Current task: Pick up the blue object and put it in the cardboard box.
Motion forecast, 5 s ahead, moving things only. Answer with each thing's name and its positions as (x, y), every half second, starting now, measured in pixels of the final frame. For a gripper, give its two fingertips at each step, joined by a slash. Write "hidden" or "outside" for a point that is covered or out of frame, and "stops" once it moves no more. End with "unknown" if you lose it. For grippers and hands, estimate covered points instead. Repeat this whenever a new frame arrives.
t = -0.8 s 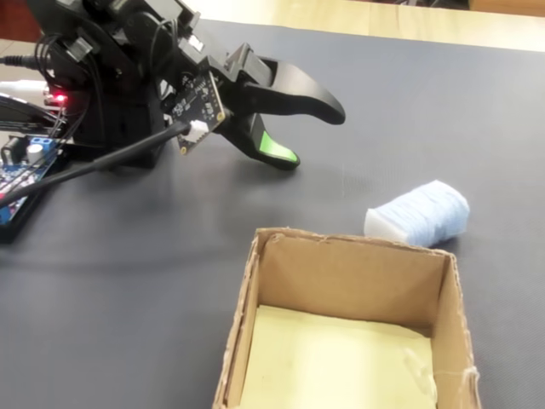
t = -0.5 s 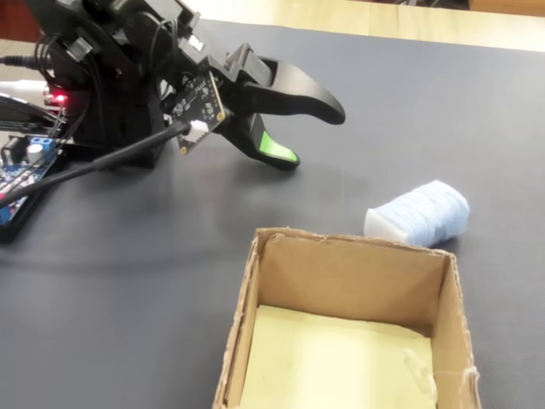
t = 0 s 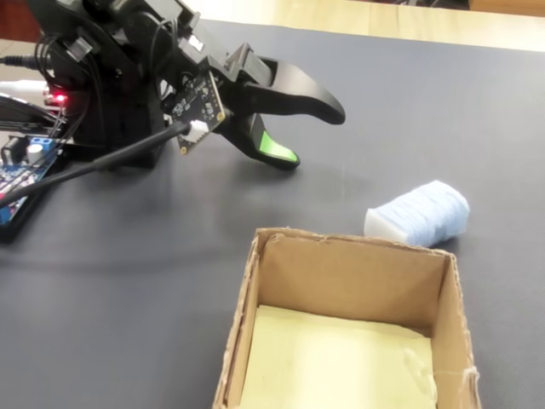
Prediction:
light blue yarn-wrapped block: (417, 216) (417, 216) (417, 216) (417, 216) (417, 216) (417, 216) (417, 216) (417, 217) (417, 213) (417, 207) (416, 179)
black robot gripper: (297, 163)/(341, 119) (297, 163)/(341, 119) (297, 163)/(341, 119) (297, 163)/(341, 119) (298, 163)/(341, 125) (353, 148)/(404, 116) (379, 174)/(437, 155) (392, 208)/(452, 202) (398, 212)/(456, 207) (398, 204)/(453, 194) (400, 176)/(449, 159)

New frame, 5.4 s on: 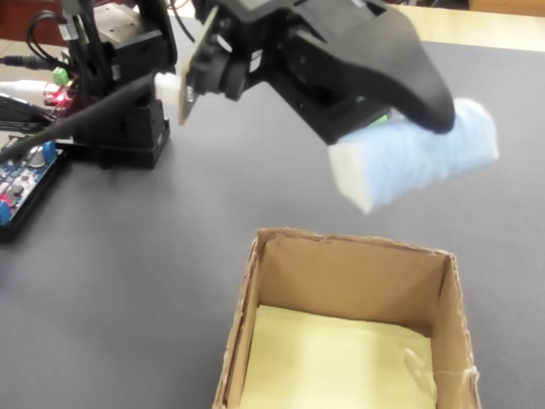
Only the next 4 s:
light blue yarn-wrapped block: (414, 153) (396, 251) (378, 348) (368, 406) stops
black robot gripper: (403, 151)/(445, 127) (421, 118)/(466, 78) (440, 85)/(486, 29) (424, 83)/(468, 19) (355, 128)/(394, 65) (314, 156)/(355, 100) (296, 170)/(342, 121) stops

